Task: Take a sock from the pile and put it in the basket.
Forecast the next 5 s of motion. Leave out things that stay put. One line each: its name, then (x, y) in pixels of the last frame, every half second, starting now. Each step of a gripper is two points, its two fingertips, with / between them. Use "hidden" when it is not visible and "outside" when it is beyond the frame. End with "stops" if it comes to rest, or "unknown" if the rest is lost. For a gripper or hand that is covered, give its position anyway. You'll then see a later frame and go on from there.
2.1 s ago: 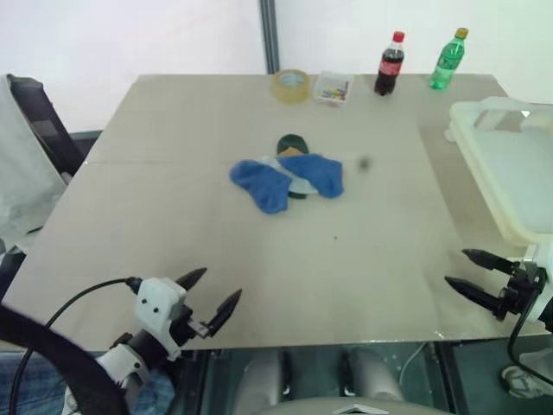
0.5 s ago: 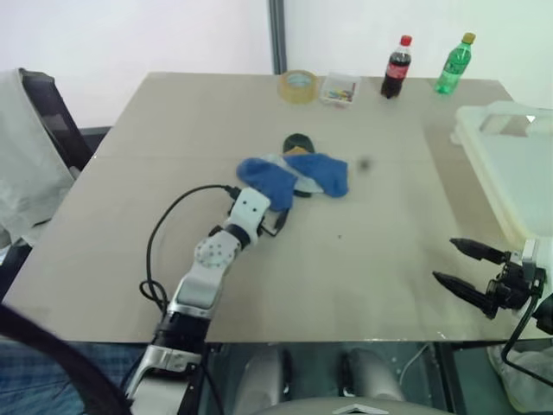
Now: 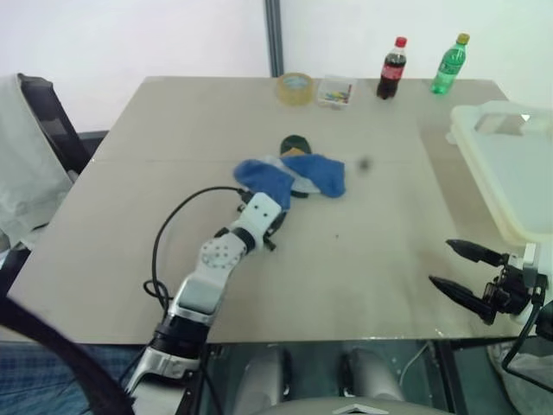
blue sock: (265, 183) (269, 184) (304, 202) (348, 224) (350, 225) (351, 227) (353, 237) (347, 252) stops
blue sock: (318, 172) (318, 172) (318, 172) (318, 172) (318, 172) (318, 172) (318, 172) (318, 172) (318, 172) (323, 173) (330, 174)
left gripper: (270, 203)/(286, 211) (280, 209)/(287, 213) (327, 223)/(332, 227) (384, 235)/(391, 242) (372, 218)/(389, 232) (312, 193)/(330, 202) (324, 221)/(333, 229) (314, 235)/(324, 244) (299, 187)/(325, 200) (318, 173)/(335, 183) (340, 171)/(347, 175)
right gripper: (446, 241)/(429, 277) (447, 241)/(429, 277) (448, 244)/(430, 279) (448, 242)/(430, 277) (445, 239)/(426, 274) (441, 234)/(423, 269) (439, 234)/(420, 267) (438, 231)/(418, 265) (437, 226)/(417, 259) stops

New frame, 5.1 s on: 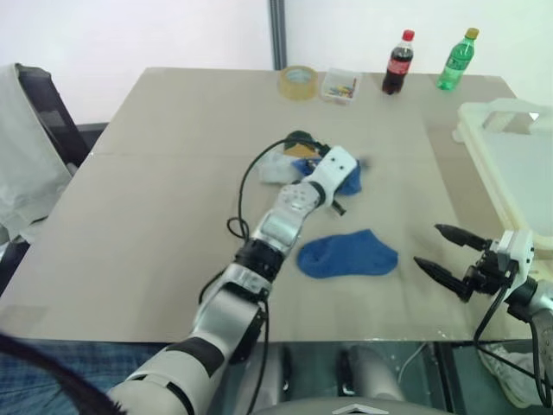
blue sock: (331, 174) (346, 190) (355, 207) (359, 208) (362, 209) (367, 212) (366, 220) (364, 229) (361, 240) (354, 244) (350, 245)
left gripper: (344, 170)/(349, 174) (352, 180)/(364, 188) (352, 189)/(372, 202) (320, 168)/(338, 178) (337, 188)/(348, 197) (338, 207)/(347, 217) (337, 221)/(345, 228) (336, 234)/(342, 240) (334, 250)/(338, 255) (319, 253)/(323, 256) (310, 250)/(315, 252)
right gripper: (435, 226)/(413, 257) (428, 217)/(405, 244) (421, 206)/(394, 227) (399, 213)/(379, 226) (397, 218)/(393, 222) (405, 220)/(401, 223) (404, 221)/(400, 226) (403, 223)/(398, 228) (401, 228)/(396, 233) (398, 236)/(393, 242) (395, 241)/(390, 246)

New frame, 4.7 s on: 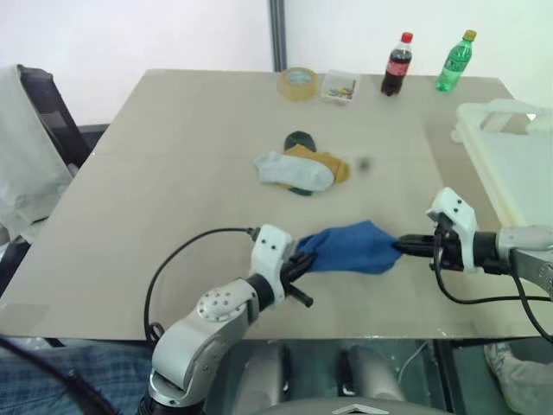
left gripper: (312, 252)/(317, 255) (308, 248)/(313, 251) (309, 246)/(314, 249) (313, 248)/(316, 251) (314, 249)/(318, 252) (307, 252)/(321, 257) (288, 245)/(313, 259) (285, 236)/(312, 248) (291, 231)/(318, 251) (293, 228)/(320, 248) (289, 223)/(312, 239)
right gripper: (397, 239)/(392, 245) (393, 242)/(388, 247) (388, 246)/(383, 250) (389, 248)/(384, 253) (390, 228)/(376, 255) (375, 231)/(351, 261) (372, 233)/(347, 264) (370, 225)/(346, 254) (371, 222)/(347, 249) (384, 220)/(354, 241) (386, 218)/(354, 239)

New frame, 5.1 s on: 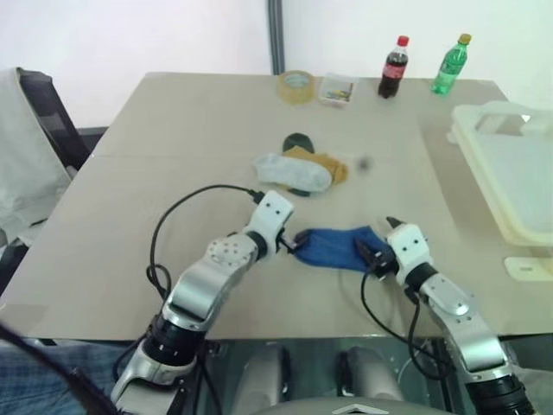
blue sock: (343, 251) (349, 254) (348, 252) (353, 252) (359, 252) (365, 252) stops
blue sock: (343, 248) (349, 251) (348, 250) (353, 249) (358, 249) (364, 248) stops
left gripper: (288, 222)/(310, 237) (294, 235)/(320, 258) (289, 237)/(318, 247) (310, 244)/(329, 252) (334, 243)/(345, 249) (358, 243)/(360, 246) (366, 233)/(368, 237) (371, 220)/(372, 225) (373, 219)/(373, 223) (393, 213)/(385, 219) (388, 210)/(381, 216)
right gripper: (386, 217)/(354, 239) (387, 217)/(355, 239) (387, 217)/(355, 239) (386, 217)/(355, 239) (385, 217)/(355, 239) (385, 217)/(355, 239) (381, 214)/(356, 236) (378, 209)/(357, 232) (408, 201)/(376, 225) (434, 218)/(406, 234) (406, 229)/(386, 240)

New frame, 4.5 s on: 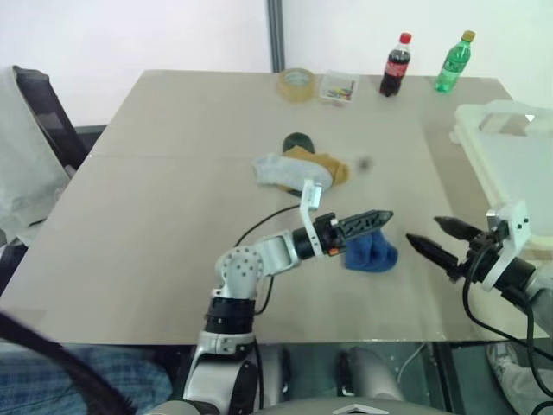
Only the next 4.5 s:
blue sock: (370, 252) (367, 250) (364, 248) (358, 246) (385, 222) (453, 176) (516, 154) (537, 168) (535, 182) (535, 182)
blue sock: (370, 248) (367, 247) (364, 245) (358, 243) (385, 220) (453, 174) (516, 151) (537, 166) (535, 181) (535, 181)
left gripper: (393, 213)/(385, 219) (388, 210)/(381, 216) (383, 207)/(377, 214) (342, 208)/(355, 227) (323, 205)/(342, 239) (331, 205)/(350, 241) (353, 186)/(376, 226) (363, 168)/(388, 209) (348, 177)/(372, 216) (289, 202)/(310, 234)
right gripper: (434, 218)/(406, 234) (406, 229)/(386, 240) (379, 240)/(366, 246) (366, 244)/(357, 248) (392, 223)/(385, 227) (460, 180)/(455, 182) (523, 157)/(517, 160) (546, 166)/(541, 169) outside (455, 191)/(437, 202)

